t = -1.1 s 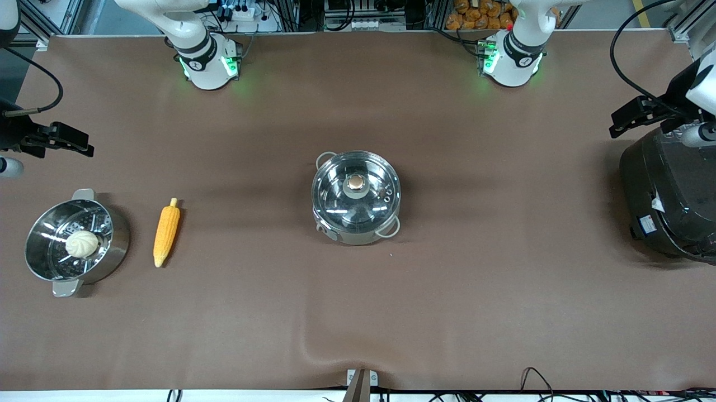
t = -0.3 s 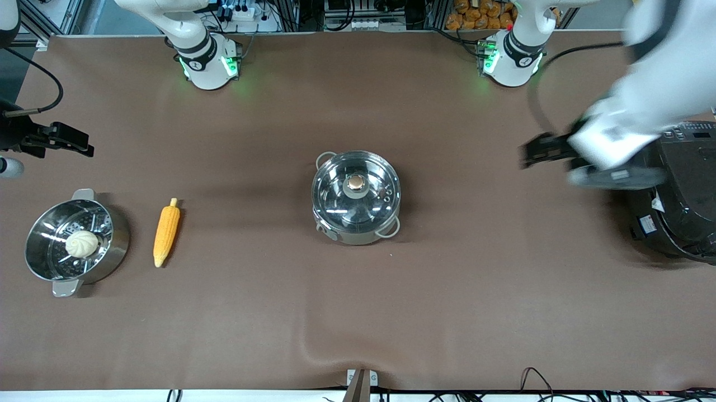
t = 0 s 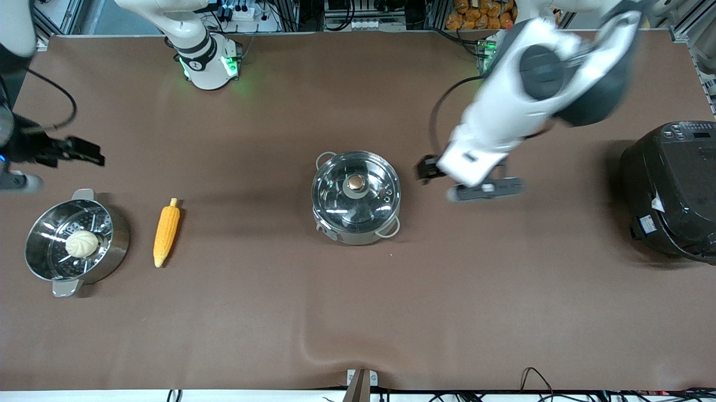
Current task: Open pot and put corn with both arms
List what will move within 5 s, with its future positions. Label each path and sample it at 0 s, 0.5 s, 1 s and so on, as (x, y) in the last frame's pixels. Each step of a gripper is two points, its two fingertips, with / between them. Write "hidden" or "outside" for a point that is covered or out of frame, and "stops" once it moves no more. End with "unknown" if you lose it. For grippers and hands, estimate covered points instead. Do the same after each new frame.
glass pot lid: (356, 191) (356, 191) (356, 191) (356, 191) (371, 194) (389, 198) (441, 208) (493, 219) (512, 224) stops
yellow corn cob: (167, 232) (167, 232) (167, 232) (167, 232) (167, 232) (167, 232) (169, 237) (172, 241) (229, 235) (320, 207) (356, 201)
robot's left gripper: (426, 182)/(464, 177) (364, 189)/(395, 173) (348, 193)/(376, 177) (344, 193)/(367, 181) (349, 192)/(364, 184) (375, 200)/(392, 191) (500, 220)/(520, 214) (521, 232)/(538, 227) (511, 227)/(526, 222) (502, 229)/(526, 223) (546, 214)/(582, 206)
robot's right gripper: (59, 164)/(102, 163) (95, 211)/(133, 209) (121, 239)/(154, 238) (133, 247)/(163, 248) (152, 235)/(179, 236) (156, 229)/(182, 228) (163, 228)/(176, 227) (159, 240)/(170, 237) (223, 235)/(234, 227) (312, 211)/(320, 201) (345, 209)/(352, 200)

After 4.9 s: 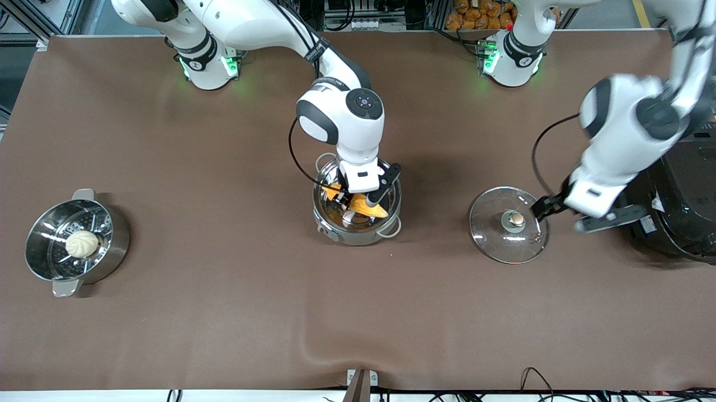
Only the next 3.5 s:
robot's left gripper: (537, 221)/(571, 213) (573, 180)/(616, 170) (565, 173)/(610, 167) (574, 160)/(618, 151) (573, 159)/(616, 150) (581, 158)/(625, 148) stops
robot's right gripper: (344, 208)/(352, 199) (345, 197)/(353, 191) (334, 194)/(359, 183) (301, 201)/(335, 192) (199, 222)/(236, 211) (86, 202)/(127, 193) (35, 167)/(82, 162) (38, 138)/(83, 139)

